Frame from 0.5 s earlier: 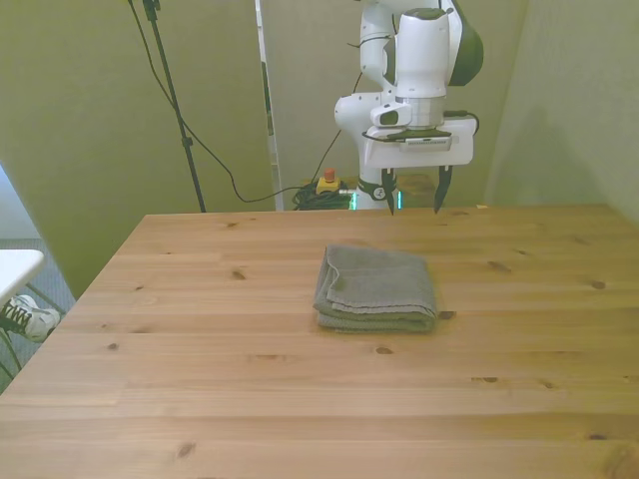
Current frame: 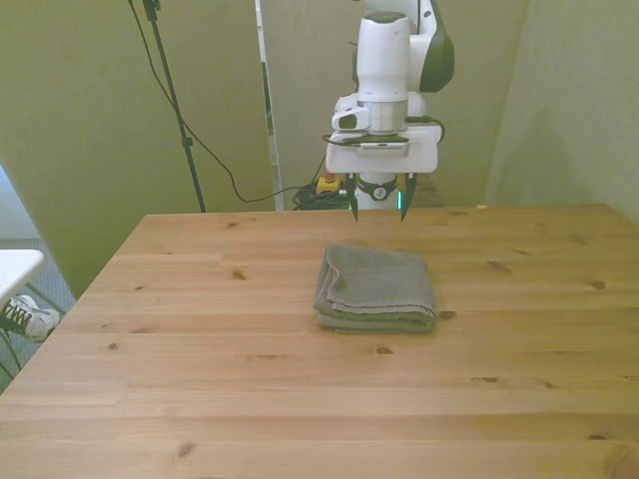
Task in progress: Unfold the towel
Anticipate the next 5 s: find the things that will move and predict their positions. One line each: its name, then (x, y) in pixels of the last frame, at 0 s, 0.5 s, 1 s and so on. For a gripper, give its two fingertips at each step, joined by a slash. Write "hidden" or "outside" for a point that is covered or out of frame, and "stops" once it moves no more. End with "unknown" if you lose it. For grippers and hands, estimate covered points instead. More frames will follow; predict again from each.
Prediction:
gray towel: (375, 288) (375, 288) (375, 288) (375, 288) (375, 288) (376, 288) (377, 289) (377, 289) (381, 287) (404, 287) (433, 286)
gripper: (359, 215)/(400, 216) (303, 227)/(342, 227) (310, 246)/(348, 237) (320, 255)/(358, 242) (331, 262)/(369, 247) (332, 263)/(369, 248) (339, 261)/(358, 253) (346, 259)/(349, 258) (358, 249)/(358, 249) (454, 229)/(454, 229) (488, 240)/(488, 240)

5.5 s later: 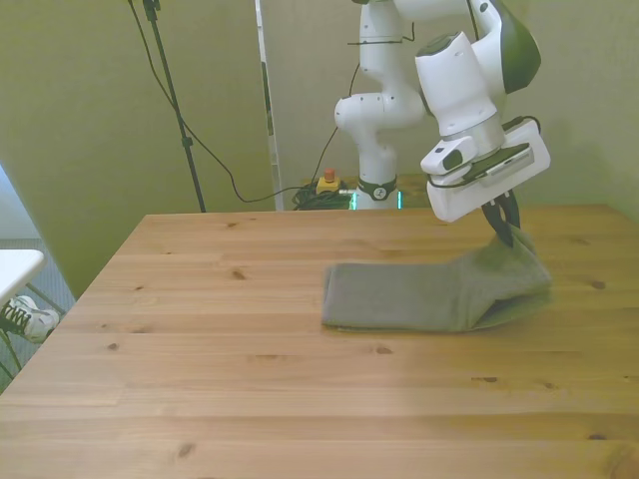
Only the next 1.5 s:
gray towel: (440, 286) (459, 286) (463, 289) (463, 291)
gripper: (514, 239)/(514, 239) (533, 244)/(533, 244) (525, 248)/(534, 242) (508, 223)/(535, 206)

